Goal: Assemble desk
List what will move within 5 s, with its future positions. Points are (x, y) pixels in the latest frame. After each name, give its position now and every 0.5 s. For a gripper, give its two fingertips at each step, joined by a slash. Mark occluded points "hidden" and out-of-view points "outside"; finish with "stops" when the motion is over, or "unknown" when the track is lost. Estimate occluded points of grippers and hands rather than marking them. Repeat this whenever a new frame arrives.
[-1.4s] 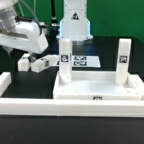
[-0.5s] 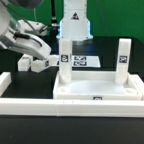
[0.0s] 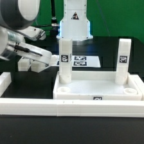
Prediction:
white desk leg: (44, 63) (44, 63) (44, 63) (44, 63) (44, 63) (45, 64) (44, 60) (41, 55) (38, 54) (35, 53) (32, 49)
gripper: (27, 52)/(42, 57) (28, 55)/(45, 57) (31, 56)/(47, 58) (32, 60)/(49, 62) (32, 62)/(49, 64) (35, 62)/(46, 63) (36, 62)/(43, 63) (33, 51)/(40, 51) (30, 50)/(37, 50) (26, 44)/(34, 44) (25, 40)/(34, 40)

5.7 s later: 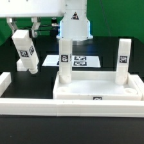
white desk leg: (26, 51) (33, 49) (68, 46) (74, 46) (106, 47) (124, 53) (134, 58) (134, 60) (133, 63) (133, 65) (134, 66)
gripper: (21, 35)/(32, 35) (28, 32)/(39, 33) (63, 29)/(75, 28) (70, 28)/(83, 27) (94, 29)/(108, 28) (125, 38)/(138, 38) (129, 39)/(142, 39) (134, 44)/outside (128, 46)/(141, 46) (128, 47)/(141, 47) (129, 49)/(142, 49)

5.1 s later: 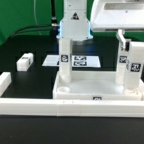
white desk leg: (134, 67) (135, 70) (134, 70) stops
gripper: (129, 50)/(142, 50) (130, 53)/(142, 53) (124, 53)/outside (121, 41)/outside (120, 38)/outside (116, 45)/outside (120, 49)/outside (127, 50)/outside (132, 50)/outside (130, 50)/(142, 52) (132, 50)/(141, 53)

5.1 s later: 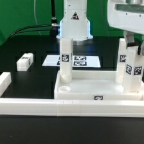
gripper: (133, 50)/(141, 53) (136, 51)/(137, 53) (136, 51)/(139, 56) (132, 51)/outside (129, 52)/outside (124, 53)/outside (122, 54)/outside (121, 54)/outside (122, 52)/outside (122, 54)/(143, 50) (127, 55)/(139, 49)

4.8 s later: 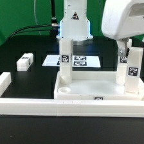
white desk leg: (134, 71) (134, 71) (133, 71) (131, 72) (128, 72) (127, 72) (126, 72) (127, 73) (133, 73) (135, 72) (135, 72)
white desk top: (98, 87) (98, 87) (97, 87) (95, 87) (92, 85) (92, 85) (92, 85) (93, 86) (96, 88) (98, 88) (98, 88)
white desk leg: (66, 59) (66, 59) (66, 59) (66, 58) (67, 56) (67, 55) (67, 56) (67, 56) (66, 59) stops
gripper: (126, 55)/(141, 49) (130, 55)/(137, 50) (131, 54)/(134, 51) (126, 53)/(135, 52) (124, 52)/(136, 53) (123, 51)/(135, 54) (126, 52)/(137, 56) (129, 54)/(135, 57) (141, 54)/(142, 57) (140, 53)/(143, 59) (134, 54)/outside

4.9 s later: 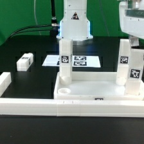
gripper: (136, 54)/outside (128, 53)/outside (125, 54)/outside (132, 55)/outside (129, 55)/(141, 57) (131, 55)/(138, 57) (131, 54)/(141, 58) (127, 54)/outside (120, 55)/outside (121, 57)/outside (129, 58)/(142, 58)

